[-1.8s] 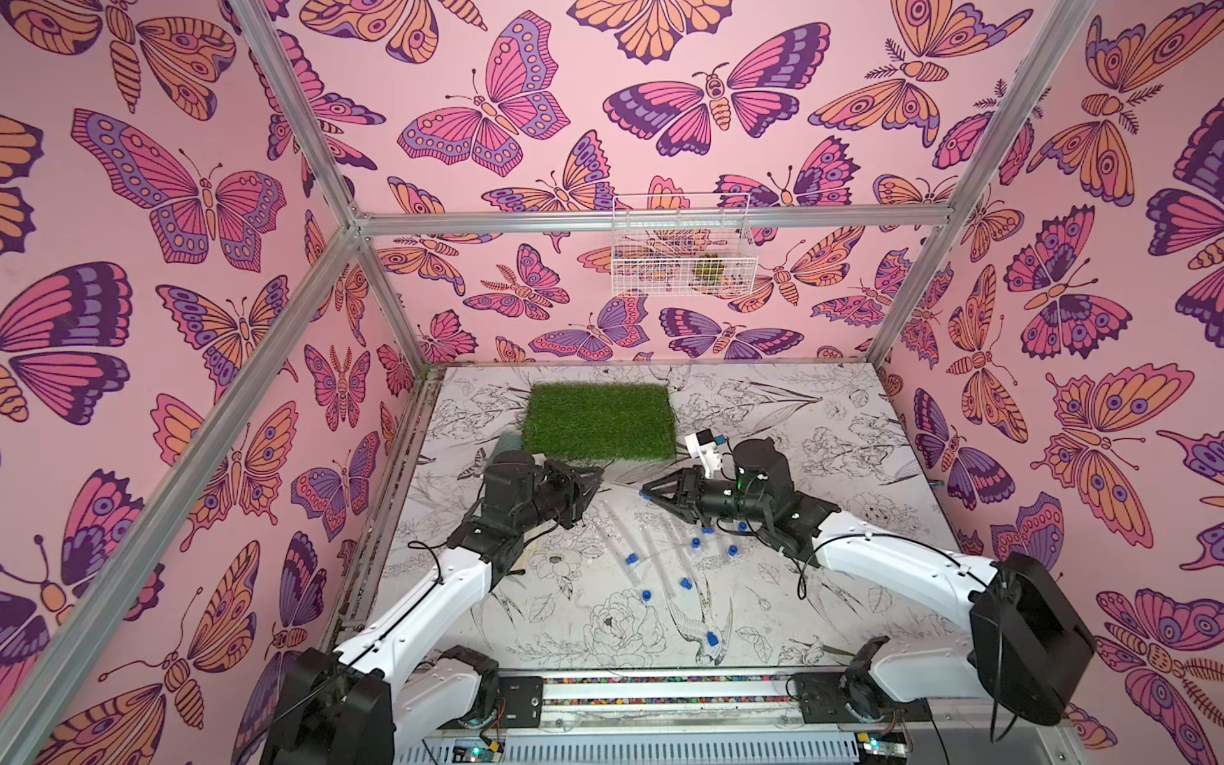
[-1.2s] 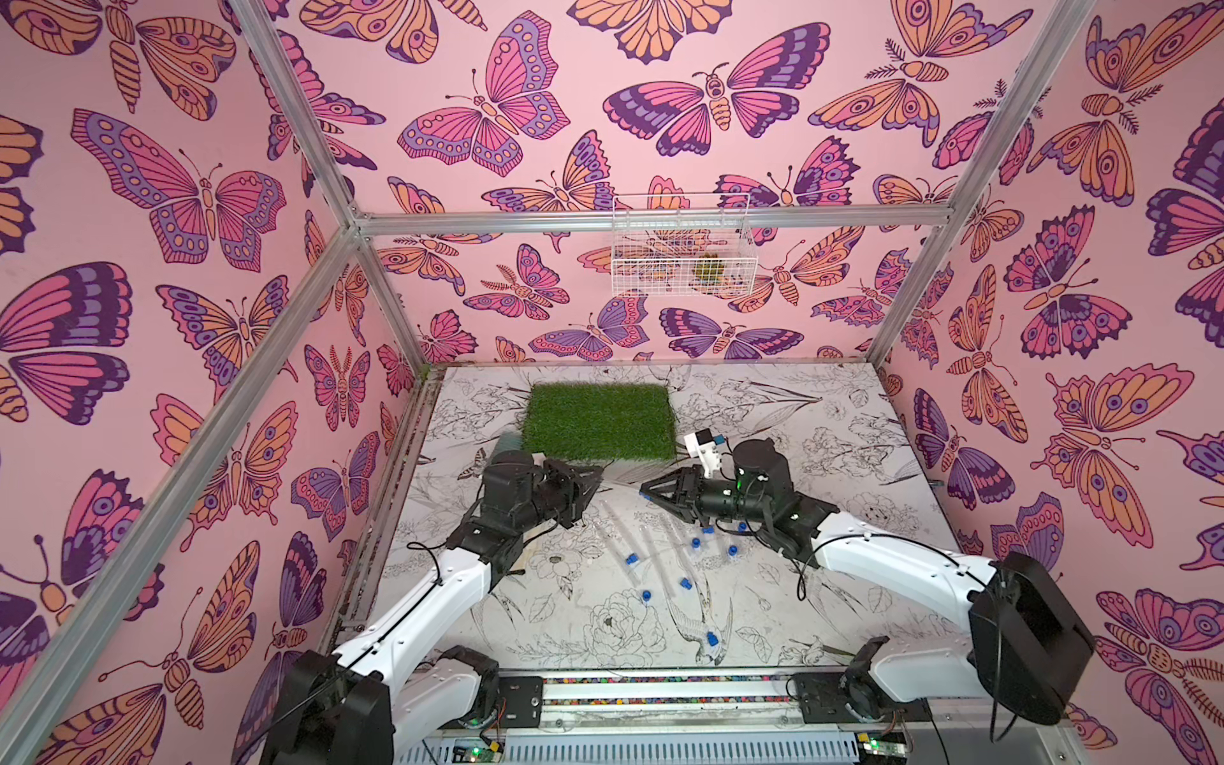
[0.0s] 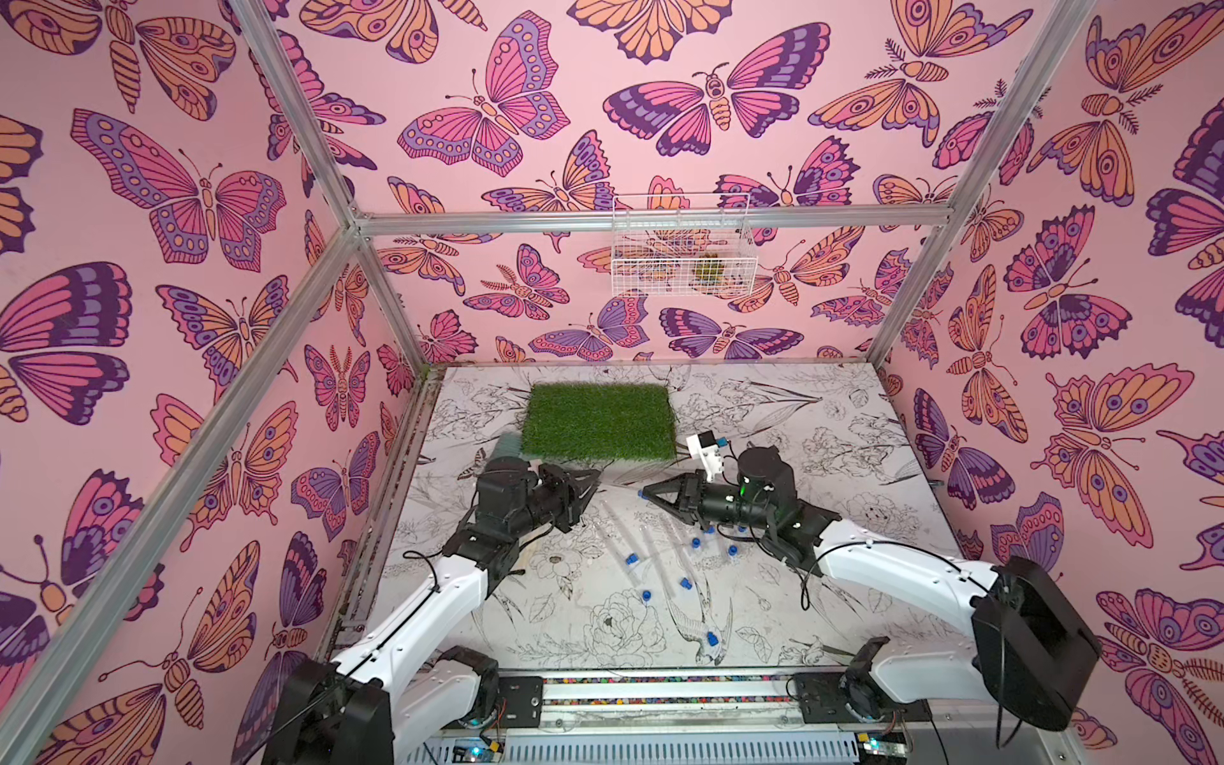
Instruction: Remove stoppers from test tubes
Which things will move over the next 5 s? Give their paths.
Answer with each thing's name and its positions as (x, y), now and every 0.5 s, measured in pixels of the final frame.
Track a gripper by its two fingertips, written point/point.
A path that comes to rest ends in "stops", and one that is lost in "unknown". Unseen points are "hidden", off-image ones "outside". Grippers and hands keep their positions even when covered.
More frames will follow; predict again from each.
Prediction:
clear test tube: (602, 488) (599, 493) (599, 511) (579, 560) (574, 581) (574, 585) (578, 589) stops
robot's left gripper: (598, 479)/(598, 472) (591, 478)/(590, 471) (586, 493)/(589, 488) (571, 543)/(576, 539) (565, 562)/(571, 559) (565, 571)/(571, 568) (568, 583)/(574, 580) (571, 594)/(577, 591) stops
robot's right gripper: (645, 491)/(647, 494) (651, 496)/(653, 499) (666, 494)/(669, 495) (658, 508)/(662, 509) (622, 539)/(626, 538) (613, 572)/(618, 570) (611, 597)/(616, 593) stops

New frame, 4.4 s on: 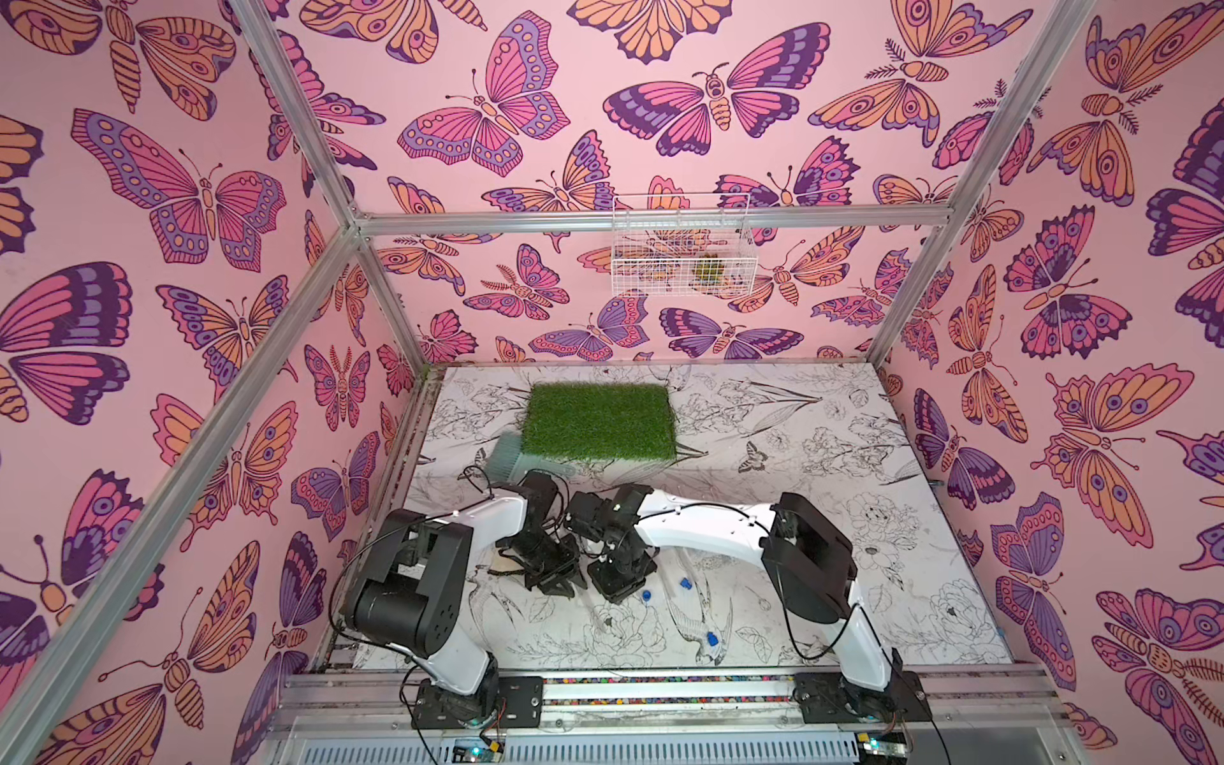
robot's left gripper: (575, 595)/(587, 587) (574, 595)/(587, 588) (574, 596)/(586, 588) (574, 597)/(586, 589) (574, 590)/(586, 583) (572, 585)/(584, 578) (574, 575)/(586, 567) (575, 558)/(587, 550) (573, 546)/(584, 537) (571, 536)/(581, 527) (567, 527)/(577, 518)
robot's right gripper: (614, 601)/(619, 598) (611, 602)/(618, 598) (607, 605)/(621, 597) (604, 606)/(623, 596) (606, 602)/(625, 591) (603, 593)/(624, 580) (604, 583)/(627, 571) (599, 574)/(623, 562) (599, 563)/(624, 551) (600, 554)/(625, 541) (610, 540)/(638, 525)

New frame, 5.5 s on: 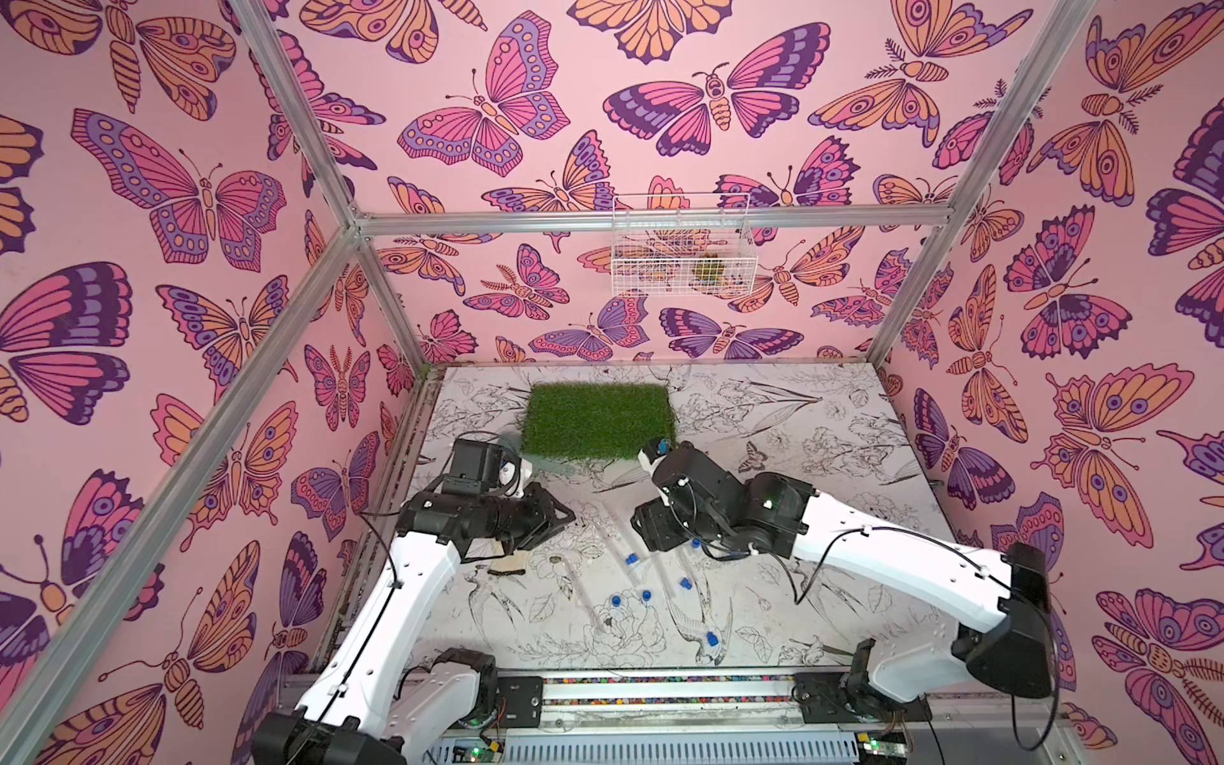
robot's left gripper: (564, 525)/(574, 516) (551, 528)/(574, 506) (525, 520)/(561, 495) (489, 507)/(531, 489) (475, 488)/(526, 478) (472, 467)/(525, 464) (473, 463)/(523, 459) (476, 467)/(523, 463) (475, 467)/(522, 466) (476, 479)/(521, 476) (478, 478)/(522, 476)
robot's right gripper: (632, 523)/(663, 508) (645, 522)/(690, 501) (657, 508)/(702, 486) (697, 499)/(747, 479) (796, 440)/(852, 441) (824, 458)/(874, 467) (814, 460)/(860, 468) (811, 455)/(857, 463) (811, 456)/(856, 463) (804, 462)/(848, 467) (801, 463)/(845, 468)

